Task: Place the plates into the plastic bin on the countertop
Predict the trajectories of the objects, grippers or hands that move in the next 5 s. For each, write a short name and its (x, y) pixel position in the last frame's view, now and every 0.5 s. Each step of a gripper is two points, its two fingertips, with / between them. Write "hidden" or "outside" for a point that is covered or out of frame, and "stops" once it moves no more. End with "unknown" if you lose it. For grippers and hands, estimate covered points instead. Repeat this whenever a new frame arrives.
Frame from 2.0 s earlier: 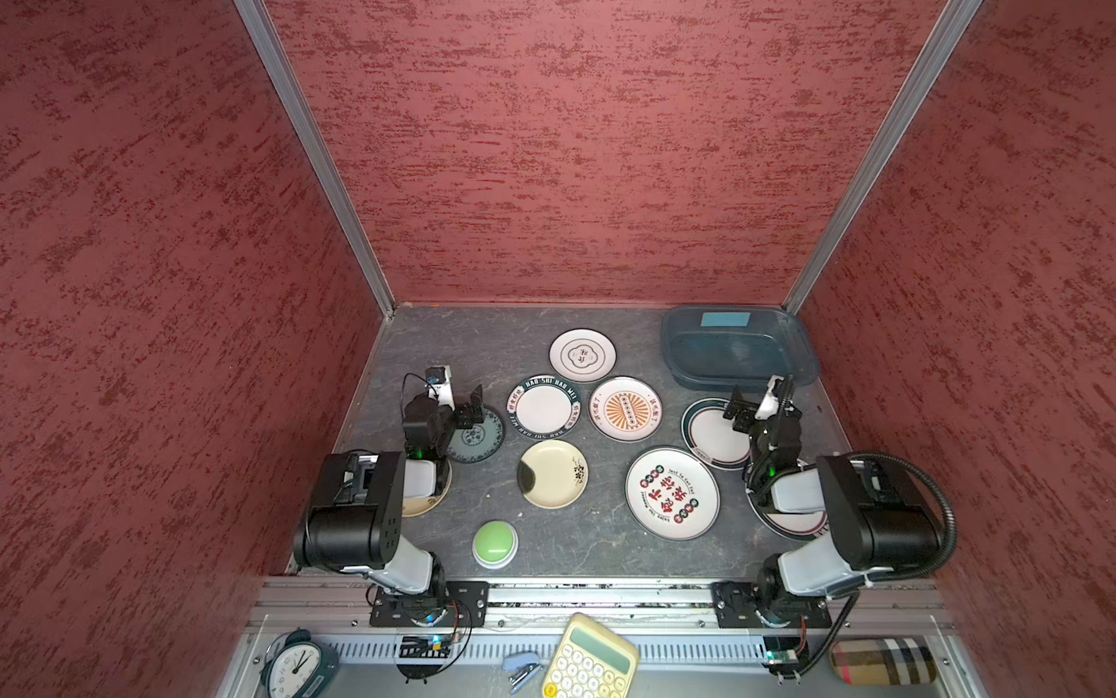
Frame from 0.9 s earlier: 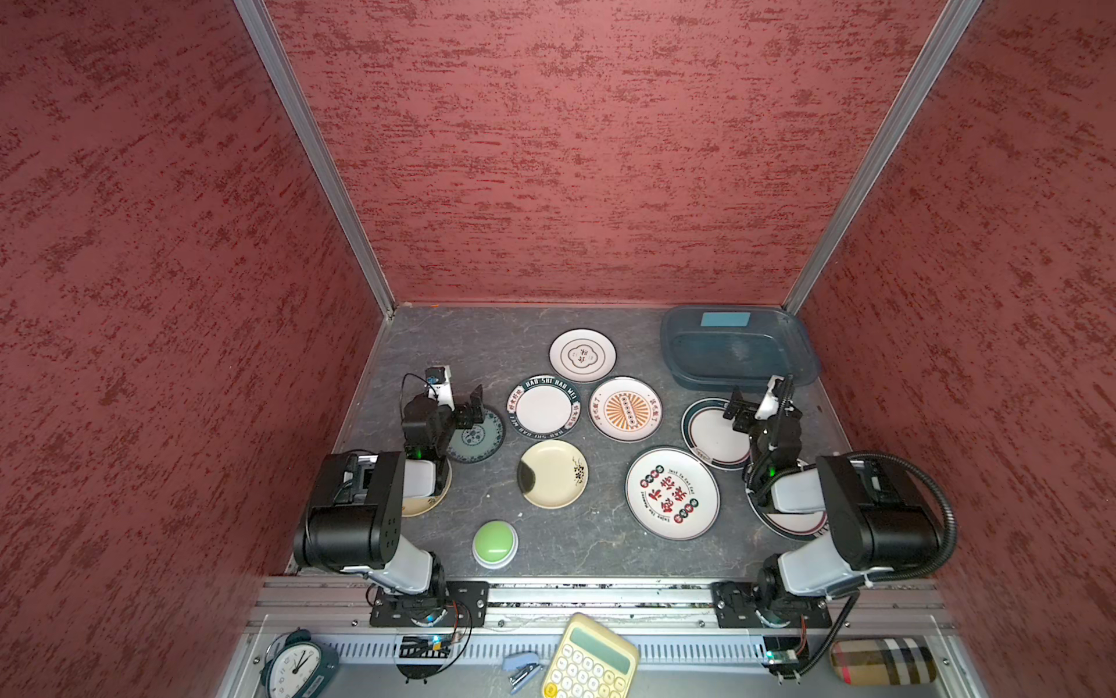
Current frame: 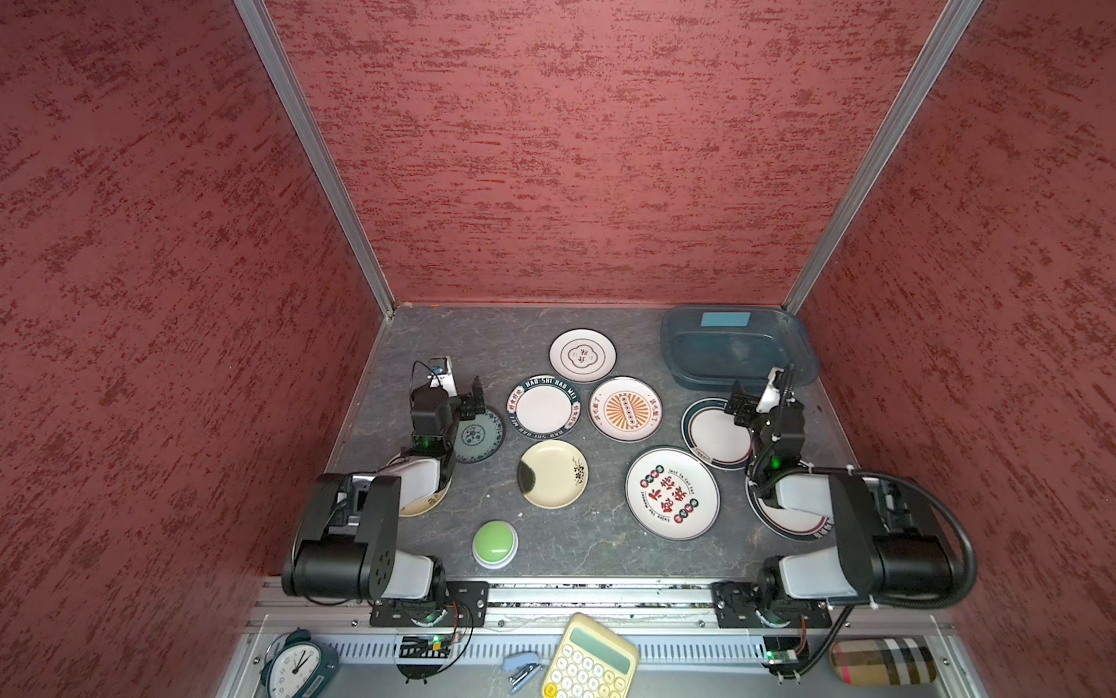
white plate with red characters: (671, 492) (671, 492) (671, 492) (671, 492) (671, 492) (669, 491) (661, 488) (655, 479) (653, 475) (656, 471) (662, 451)
robot's left gripper: (436, 384)/(477, 381) (446, 375)/(491, 366) (479, 385)/(523, 380) (491, 385)/(533, 381) (497, 386)/(537, 379) (493, 385)/(533, 378) (501, 388)/(539, 383) (507, 391)/(544, 387) stops
robot's right gripper: (736, 384)/(778, 393) (747, 356)/(783, 373) (720, 429)/(750, 453) (699, 458)/(730, 481) (688, 474)/(719, 497) (688, 484)/(715, 504) (693, 492)/(704, 500) (690, 489)/(694, 492) (691, 489)/(694, 491) (697, 478)/(699, 479) (707, 472)/(709, 473)

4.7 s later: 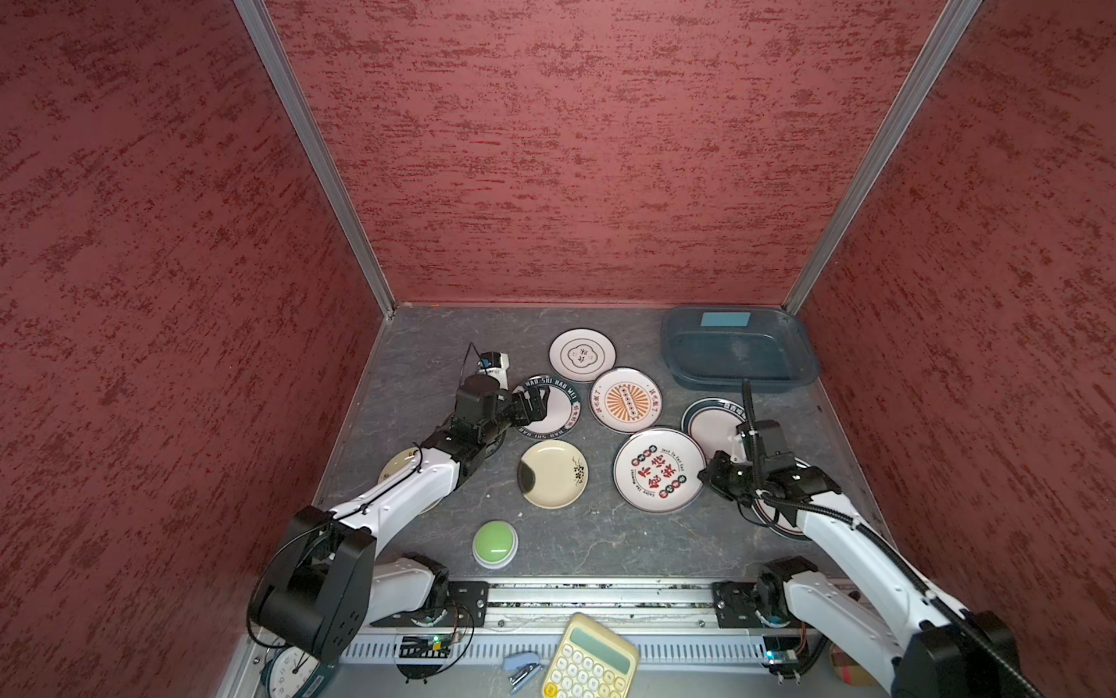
white plate with red characters: (659, 469) (665, 436) (671, 402) (688, 369) (712, 350) (723, 344) (719, 339) (714, 344) stops
robot's left gripper: (512, 394)/(548, 389) (516, 395)/(551, 391) (522, 395)/(556, 392) (534, 395)/(566, 399) (549, 396)/(580, 408) (549, 395)/(580, 408) (542, 391)/(575, 402) (541, 393)/(574, 404) (539, 392)/(573, 403) (535, 392)/(570, 402) (529, 397)/(565, 401)
robot's right gripper: (699, 476)/(701, 477) (712, 466)/(714, 467) (711, 428)/(712, 429) (723, 377)/(725, 378) (757, 357)/(758, 358) (756, 360)/(757, 361) (751, 348)/(752, 350) (744, 353)/(745, 354) (739, 344)/(750, 356) (744, 326)/(761, 344) (743, 330)/(771, 357)

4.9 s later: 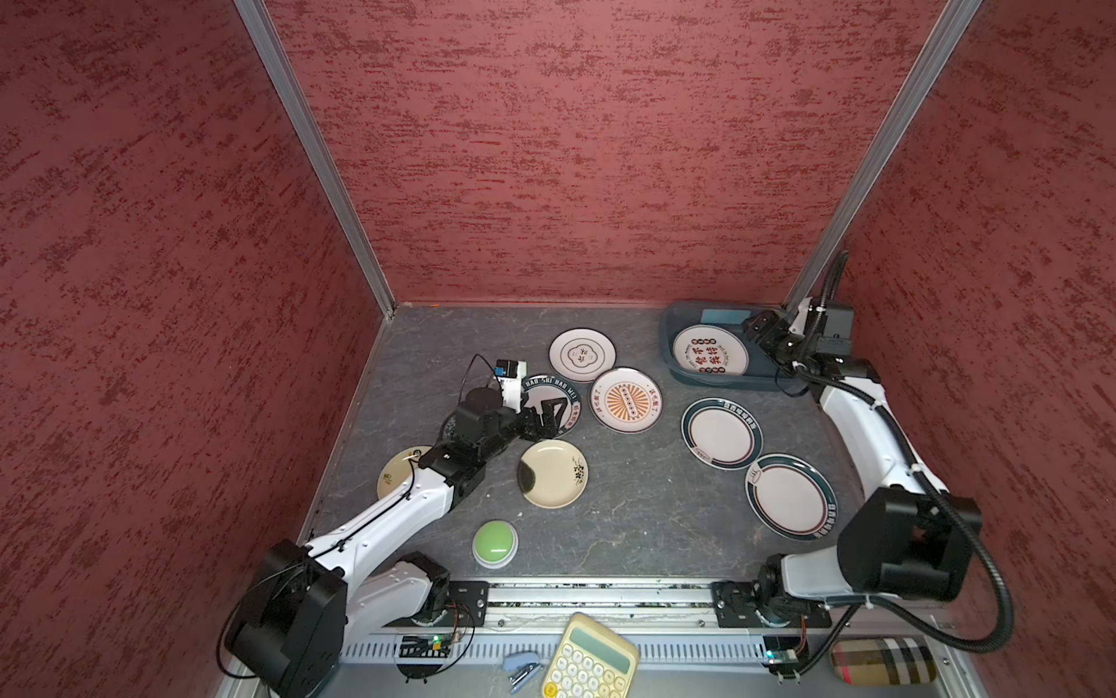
robot's left gripper: (530, 396)/(566, 402) (527, 398)/(564, 399) (528, 399)/(564, 396) (531, 406)/(566, 399) (558, 402)/(593, 400) (559, 402)/(594, 402) (544, 404)/(577, 402) (532, 408)/(563, 400) stops
robot's right gripper: (746, 321)/(772, 347) (736, 354)/(764, 379) (721, 396)/(747, 421) (724, 407)/(751, 432) (752, 429)/(788, 460) (755, 441)/(793, 471) (737, 456)/(775, 485) (733, 463)/(770, 487) (735, 477)/(762, 494) (737, 486)/(761, 500) (739, 488)/(757, 497)

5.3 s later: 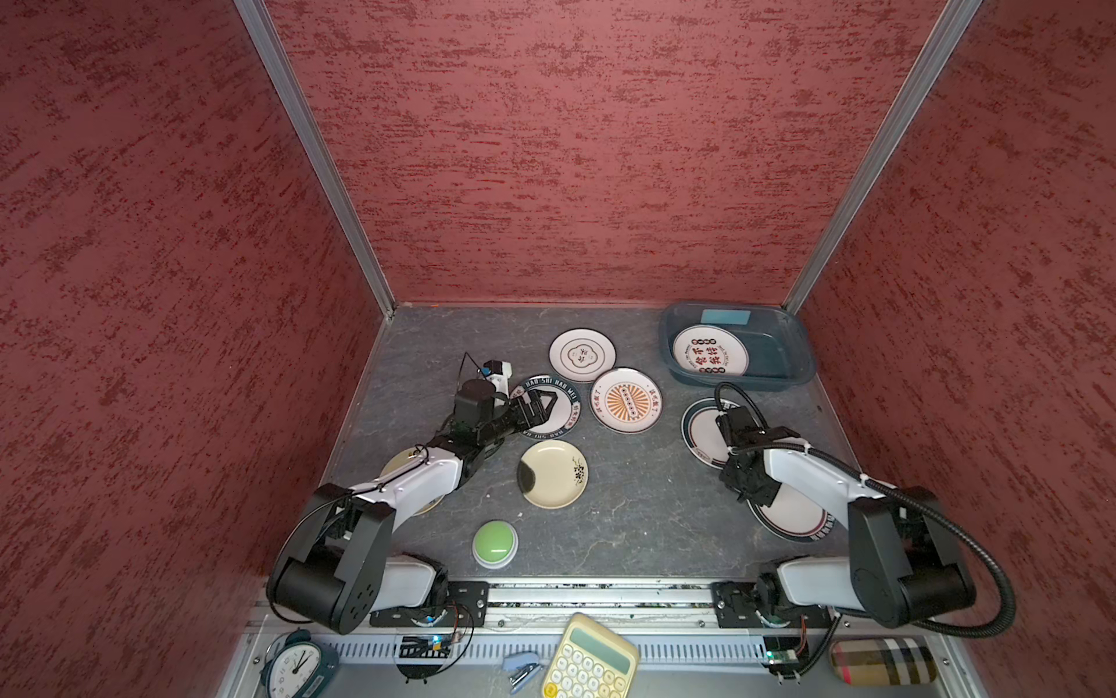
white plate with green and red rim: (792, 499) (790, 500) (789, 501) (789, 502) (786, 501) (787, 505) (788, 510) (777, 501) (754, 482) (730, 460) (711, 418)
robot's right gripper: (740, 488)/(755, 496) (740, 487)/(750, 493) (738, 488)/(748, 493) (740, 487)/(754, 494) (743, 485)/(753, 489) (745, 488)/(751, 490) (747, 488)/(750, 489) (748, 488)/(751, 489) (736, 476)/(738, 477) (708, 431)/(710, 431) (700, 393)/(701, 393)

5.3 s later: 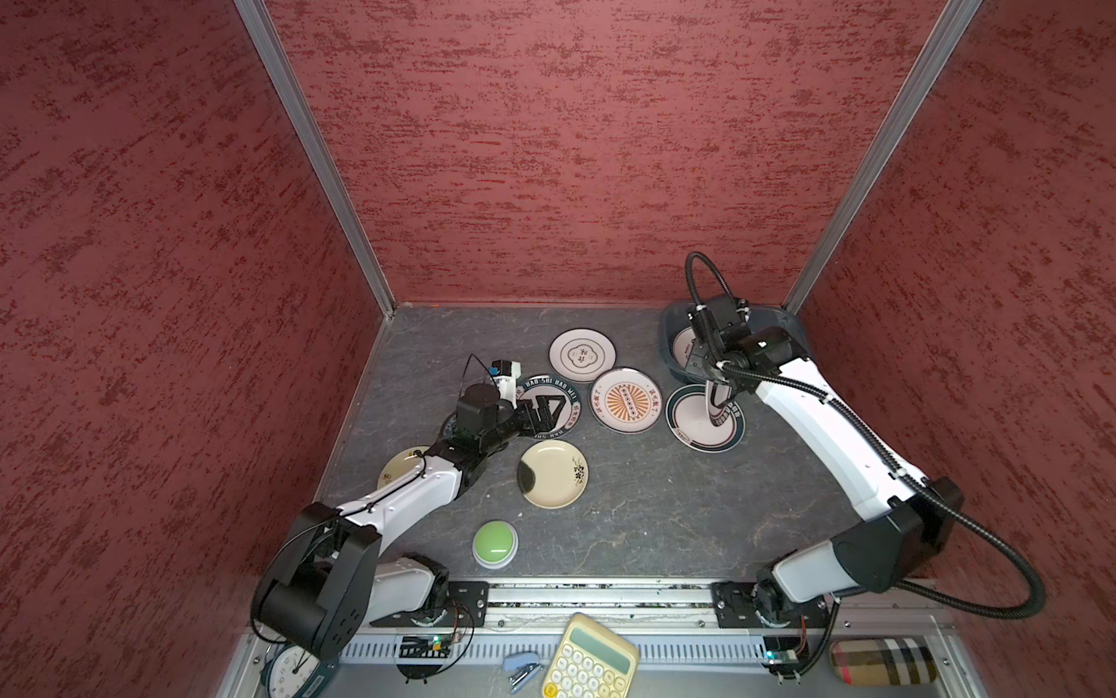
white plate with green and red rim: (718, 393) (722, 365) (710, 350) (699, 343) (696, 342) (700, 345) (708, 352) stops
robot's right gripper: (712, 364)/(713, 364) (709, 339)/(710, 339) (702, 324)/(703, 324) (701, 321)/(702, 321) (694, 325)/(695, 324) (690, 334)/(691, 334) (682, 337)/(692, 336) (683, 321)/(706, 322) (707, 330)/(745, 344) (702, 396)/(739, 415) (697, 439)/(726, 464)

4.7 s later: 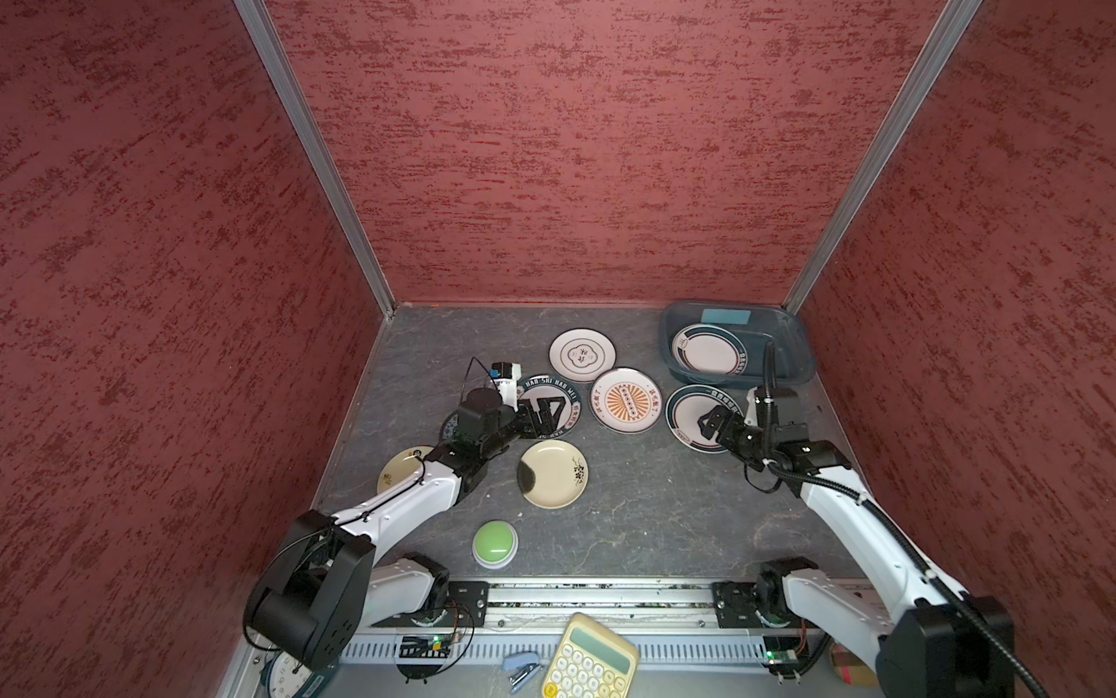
robot's right gripper: (700, 420)/(733, 442) (694, 447)/(719, 473) (694, 450)/(713, 476) (697, 446)/(710, 469) (700, 446)/(710, 466) (704, 447)/(711, 466) (711, 449)/(716, 465) (716, 445)/(721, 459) (718, 447)/(721, 455) (720, 448)/(721, 450) (726, 452)/(726, 454)

